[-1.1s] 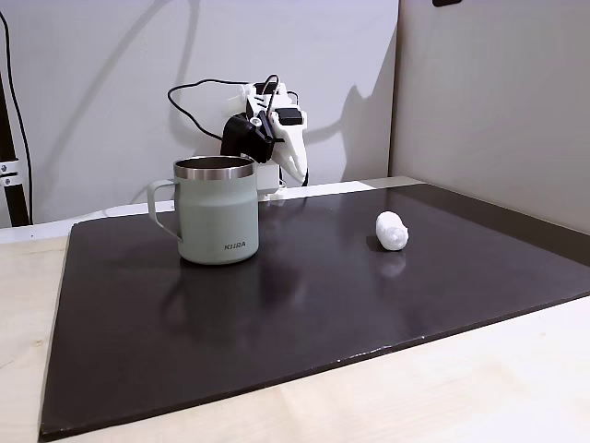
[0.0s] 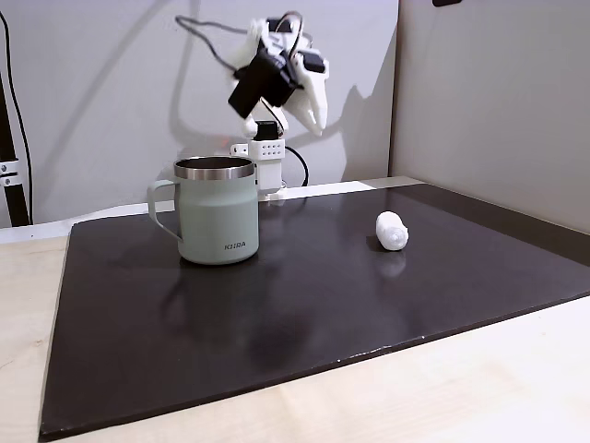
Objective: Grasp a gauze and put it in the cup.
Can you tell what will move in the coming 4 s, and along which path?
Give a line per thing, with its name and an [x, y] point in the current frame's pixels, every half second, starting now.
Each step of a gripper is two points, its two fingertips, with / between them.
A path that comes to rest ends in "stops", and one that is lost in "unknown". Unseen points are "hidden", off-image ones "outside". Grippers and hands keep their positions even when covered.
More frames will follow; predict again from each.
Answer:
white gauze roll: [392, 231] [392, 231] [392, 231] [392, 231] [383, 223] [311, 180] [239, 137] [202, 127] [212, 150]
white robot gripper: [317, 135]/[323, 131] [337, 173]/[370, 168] [365, 221]/[418, 224] [374, 236]/[414, 243] [371, 232]/[396, 235] [303, 190]/[322, 193] [236, 149]/[247, 152] [202, 138]/[209, 140] [213, 159]/[219, 162]

